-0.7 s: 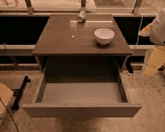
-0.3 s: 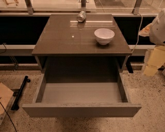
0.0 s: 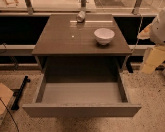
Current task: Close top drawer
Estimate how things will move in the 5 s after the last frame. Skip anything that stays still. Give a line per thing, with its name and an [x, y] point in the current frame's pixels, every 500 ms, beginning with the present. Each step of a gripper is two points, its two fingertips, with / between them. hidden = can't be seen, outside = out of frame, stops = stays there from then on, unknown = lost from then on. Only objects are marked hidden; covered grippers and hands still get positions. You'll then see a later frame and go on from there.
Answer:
robot gripper with yellow fingers: [138, 37]/[142, 74] [133, 55]/[135, 67] [130, 66]/[131, 69] [126, 74]/[128, 77] [124, 81]/[125, 85] [122, 89]/[123, 92] [120, 97]/[121, 100] [118, 104]/[120, 107] [118, 107]/[119, 110] stops

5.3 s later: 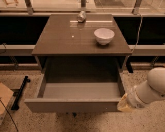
grey top drawer: [82, 82] [82, 80] [82, 77] [82, 75] [82, 73] [82, 72] [82, 70] [82, 67] [82, 65] [82, 64] [82, 62]
robot gripper with yellow fingers: [117, 106]/[119, 109] [117, 105]/[118, 108] [116, 101]/[118, 104] [114, 97]/[115, 99] [112, 93]/[113, 96] [110, 90]/[111, 92] [109, 87]/[109, 89] [108, 83]/[108, 85] [106, 80]/[107, 82] [108, 78]/[107, 85] [111, 72]/[106, 93]

